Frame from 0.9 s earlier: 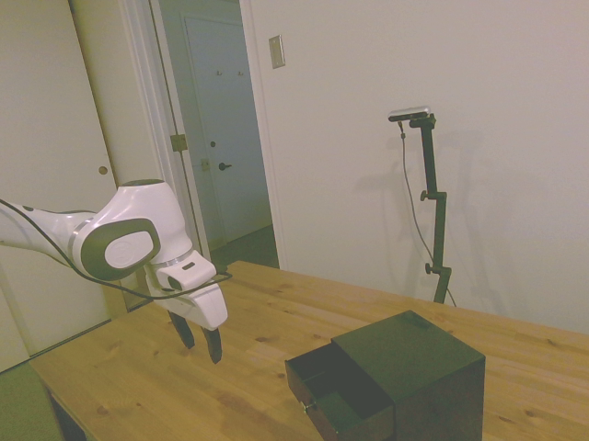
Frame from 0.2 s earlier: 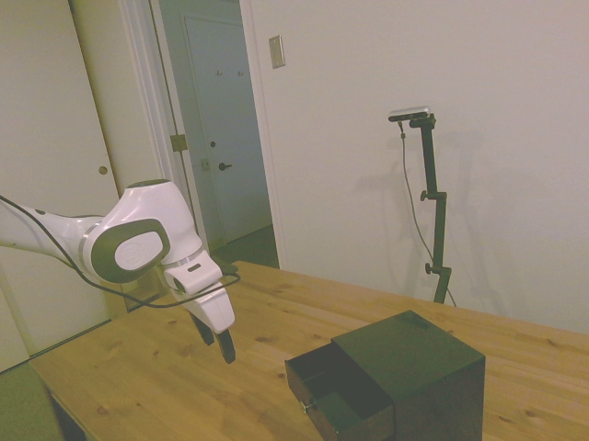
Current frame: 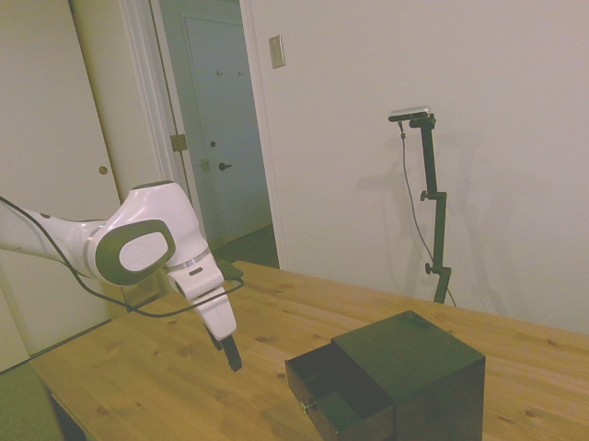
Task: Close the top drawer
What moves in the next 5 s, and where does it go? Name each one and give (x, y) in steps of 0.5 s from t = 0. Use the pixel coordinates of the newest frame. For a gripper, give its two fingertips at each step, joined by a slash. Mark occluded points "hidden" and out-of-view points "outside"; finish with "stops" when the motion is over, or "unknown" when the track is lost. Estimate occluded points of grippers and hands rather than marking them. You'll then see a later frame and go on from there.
black top drawer with metal knob: (348, 390) (348, 390) (348, 390) (348, 390) (348, 390) (348, 390) (350, 389) (356, 386) (368, 381) (380, 375) (391, 370)
gripper: (237, 365)/(222, 346) (257, 381)/(247, 357) (268, 391)/(260, 364) (269, 392)/(263, 370) (275, 381)/(272, 369) (278, 382)/(277, 381) (293, 382)/(293, 382) (300, 381)/(300, 381) (315, 378)/(315, 378) (334, 374)/(334, 374) (350, 367)/(350, 367)

